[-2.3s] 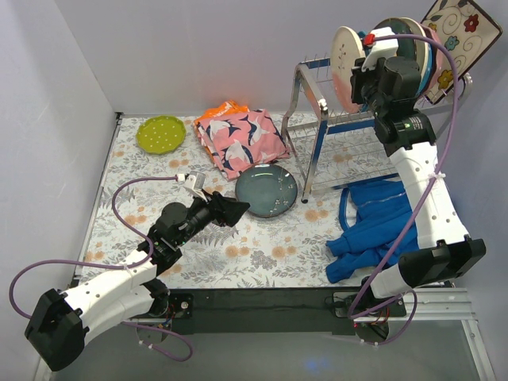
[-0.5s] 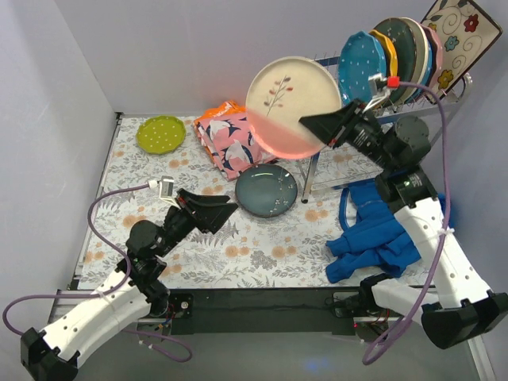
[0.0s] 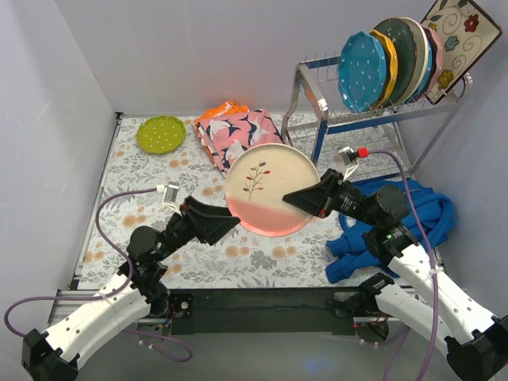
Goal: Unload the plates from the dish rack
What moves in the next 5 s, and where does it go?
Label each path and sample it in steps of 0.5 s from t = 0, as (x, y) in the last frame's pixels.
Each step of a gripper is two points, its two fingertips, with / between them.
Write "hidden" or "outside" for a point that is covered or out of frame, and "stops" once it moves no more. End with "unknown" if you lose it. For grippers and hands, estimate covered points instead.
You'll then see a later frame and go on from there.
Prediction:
cream and pink plate with twig motif: (272, 190) (263, 216) (259, 231) (240, 216) (214, 196) (195, 183) (192, 183) stops
robot's left gripper: (235, 209)/(239, 217) (242, 216)/(242, 218) (237, 226)/(237, 226) (228, 211)/(229, 210) (186, 195)/(186, 192) (178, 183)/(178, 180) (177, 185)/(177, 181) (168, 191)/(171, 178) (150, 191)/(156, 171) (201, 180)/(215, 170) (239, 200)/(250, 204)
robot's right gripper: (283, 195)/(283, 194) (274, 219)/(274, 218) (275, 219)/(277, 211) (277, 216)/(287, 208) (282, 215)/(292, 205) (285, 214)/(295, 204) (284, 215)/(295, 204) (284, 215)/(295, 204) (283, 215)/(294, 204) (283, 215)/(294, 203) (282, 199)/(295, 186)

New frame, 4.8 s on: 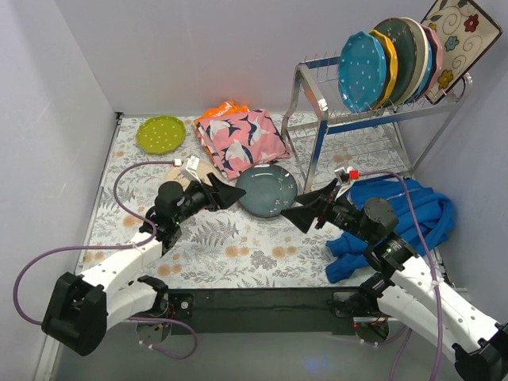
robot's left gripper: (232, 192)/(244, 190) (243, 206)/(251, 215) (243, 212)/(251, 225) stops
robot's right gripper: (281, 209)/(294, 197) (287, 145)/(308, 131) (314, 80)/(351, 72) (362, 66)/(398, 63) (361, 69)/(392, 65) (360, 68)/(390, 64) (349, 72)/(376, 68) (366, 69)/(373, 68) stops

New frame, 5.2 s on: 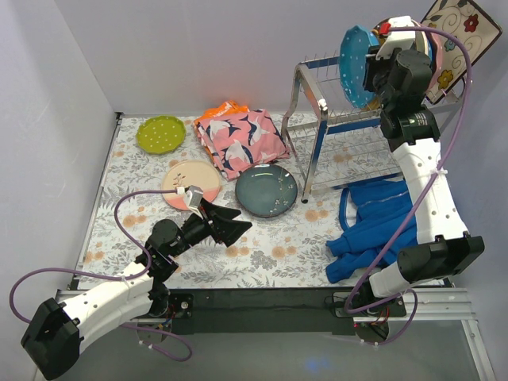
blue polka-dot plate: (360, 67) (358, 56) (367, 35) (327, 79) (282, 130) (241, 177) (240, 195) (236, 208) (238, 217) (245, 218) (238, 201)
robot's left gripper: (240, 211)/(251, 222) (241, 212)/(252, 222) (241, 212)/(252, 222) (238, 211)/(249, 220) (222, 198)/(229, 204) (213, 211)/(216, 220) (214, 212)/(218, 217) (218, 215)/(219, 216) (220, 223)/(220, 223) (226, 221)/(228, 219) (223, 210)/(226, 207)
robot's right gripper: (367, 62)/(375, 60) (365, 51)/(374, 50) (380, 28)/(388, 29) (354, 27)/(360, 30) (285, 96)/(288, 97) (252, 166)/(254, 165) (255, 178)/(256, 176) (243, 194)/(244, 192) (247, 191)/(250, 188) (255, 180)/(265, 177) (271, 177)/(284, 171)

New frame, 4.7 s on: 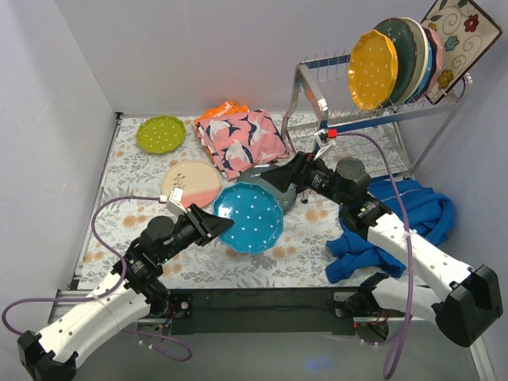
blue polka-dot plate: (248, 217) (233, 193) (191, 149) (166, 127) (158, 122) (159, 128) stops
robot's left gripper: (230, 222)/(232, 219) (220, 202)/(223, 199) (174, 156)/(175, 150) (156, 135)/(156, 130) (149, 131)/(149, 126) (149, 135)/(150, 130) (145, 142)/(148, 133) (140, 145)/(144, 136) (137, 145)/(140, 138) (138, 146)/(140, 143) (134, 147)/(138, 137)
robot's right gripper: (261, 173)/(275, 170) (276, 196)/(288, 187) (282, 218)/(294, 208) (285, 217)/(298, 207) (284, 217)/(298, 207) (283, 217)/(297, 208) (283, 218)/(296, 209) (281, 221)/(293, 211) stops

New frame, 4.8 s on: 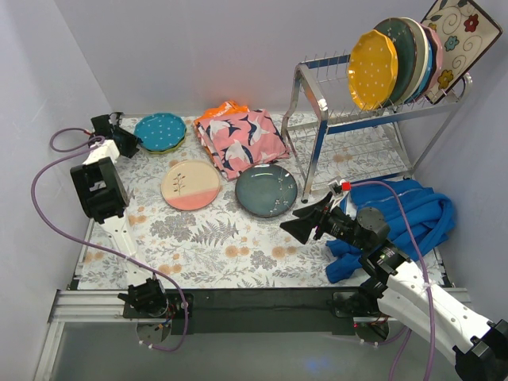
robot's left gripper: (137, 149)/(140, 142) (128, 137)/(134, 123) (204, 151)/(214, 142) (254, 190)/(265, 195) (247, 201)/(257, 208) stops
robot's right gripper: (281, 223)/(292, 212) (281, 223)/(292, 211) (284, 222)/(296, 208) (301, 189)/(319, 175) (319, 99)/(356, 95) (361, 73)/(401, 72) (362, 70)/(400, 67) (360, 70)/(394, 67) (368, 70)/(389, 67) (376, 69)/(384, 68) (376, 68)/(384, 67)

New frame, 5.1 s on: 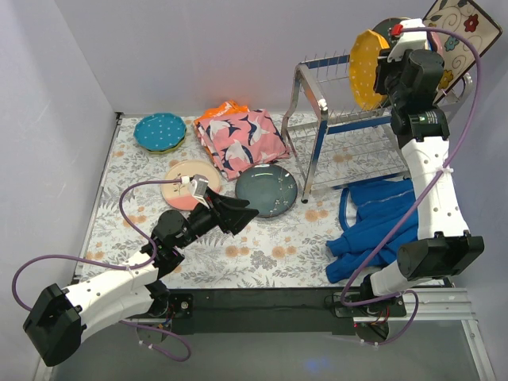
yellow polka-dot plate: (370, 69) (375, 57) (370, 49) (353, 42) (327, 83) (292, 159) (265, 225) (269, 226) (266, 239) (265, 241) (268, 246)
robot's left gripper: (249, 201)/(258, 209) (249, 201)/(258, 209) (249, 202)/(258, 209) (249, 202)/(258, 209) (242, 196)/(252, 202) (226, 206)/(226, 218) (231, 224)/(234, 230) (225, 227)/(235, 230) (244, 241)/(247, 242) (243, 245)/(244, 246) (245, 243)/(248, 242)
robot's right gripper: (377, 67)/(385, 66) (383, 54)/(392, 54) (382, 46)/(390, 48) (375, 35)/(381, 39) (342, 63)/(345, 67) (286, 158)/(288, 157) (275, 214)/(277, 213) (279, 214)/(281, 212) (275, 227)/(276, 225) (273, 229)/(274, 227) (280, 216)/(287, 208)

